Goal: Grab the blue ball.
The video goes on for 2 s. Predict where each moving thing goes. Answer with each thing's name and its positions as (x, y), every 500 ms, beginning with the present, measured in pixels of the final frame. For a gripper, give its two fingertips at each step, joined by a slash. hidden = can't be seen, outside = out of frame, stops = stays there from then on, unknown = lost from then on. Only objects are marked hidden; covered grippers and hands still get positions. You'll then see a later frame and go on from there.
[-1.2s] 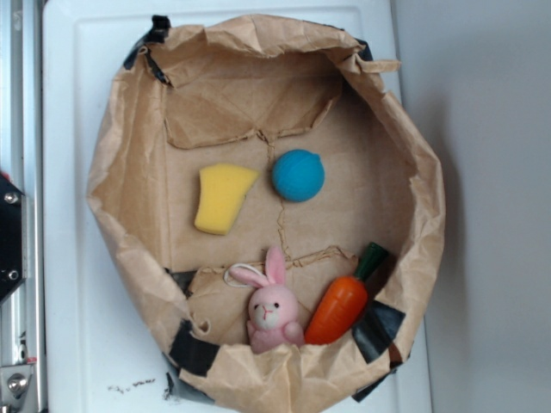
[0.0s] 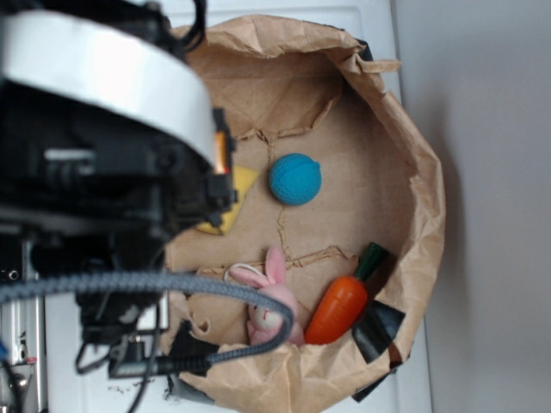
robot's right gripper: (144, 161)/(144, 291) (250, 157)/(261, 264) (307, 147)/(322, 234) (291, 143)/(301, 218) (290, 162)/(304, 215)

